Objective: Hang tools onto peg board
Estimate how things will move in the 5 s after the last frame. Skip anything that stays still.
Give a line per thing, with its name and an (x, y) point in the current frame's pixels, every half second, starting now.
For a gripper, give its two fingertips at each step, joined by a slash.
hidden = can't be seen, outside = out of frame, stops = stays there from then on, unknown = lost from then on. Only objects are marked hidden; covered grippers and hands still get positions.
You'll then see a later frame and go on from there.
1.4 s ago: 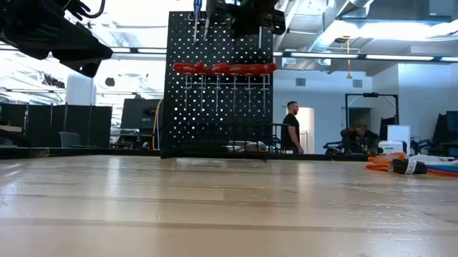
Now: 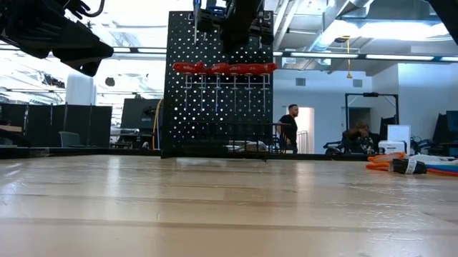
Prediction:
robot's left gripper: (110, 54)/(98, 47) (110, 54)/(98, 47) (110, 54)/(98, 47) (110, 54)/(98, 47) (110, 55)/(98, 47) (109, 56)/(97, 48) (98, 42)/(83, 33) (114, 29)/(103, 20) (125, 32)/(120, 26) (107, 27)/(104, 23) (107, 34)/(104, 31)
robot's right gripper: (226, 54)/(227, 54) (226, 54)/(227, 54) (227, 55)/(228, 55) (231, 60)/(232, 60) (226, 60)/(236, 60) (230, 33)/(243, 33) (289, 40)/(294, 36) (292, 81)/(292, 82) (287, 43)/(287, 44) (335, 34)/(334, 34) (354, 30)/(353, 31)

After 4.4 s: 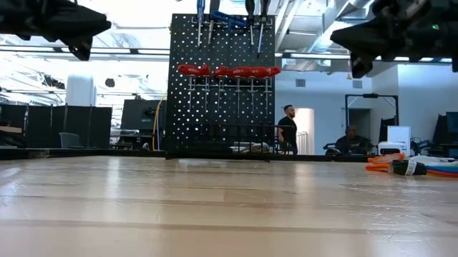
robot's left gripper: (109, 25)/(106, 21) (107, 33)/(104, 30) (106, 35)/(104, 32) (110, 55)/(108, 53) (111, 59)/(111, 59) (116, 68)/(115, 68) (109, 60)/(109, 59) stops
robot's right gripper: (328, 32)/(328, 32) (353, 32)/(352, 32) (363, 40)/(363, 40) (366, 59)/(365, 59) stops

